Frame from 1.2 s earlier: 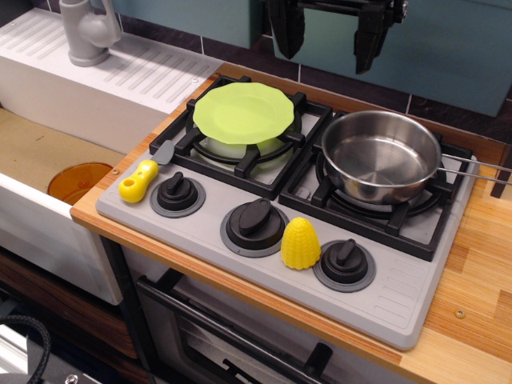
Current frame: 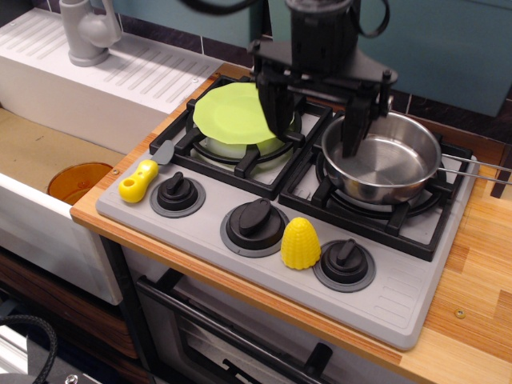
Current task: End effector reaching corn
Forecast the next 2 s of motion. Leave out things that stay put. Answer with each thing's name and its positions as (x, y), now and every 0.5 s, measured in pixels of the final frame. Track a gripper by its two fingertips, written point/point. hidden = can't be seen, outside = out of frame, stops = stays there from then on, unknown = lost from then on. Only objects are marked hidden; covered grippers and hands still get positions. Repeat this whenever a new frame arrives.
black robot gripper: (278, 134)/(349, 156) (280, 168)/(349, 193) (272, 190)/(342, 215) (272, 208)/(340, 235) (272, 226)/(339, 255)

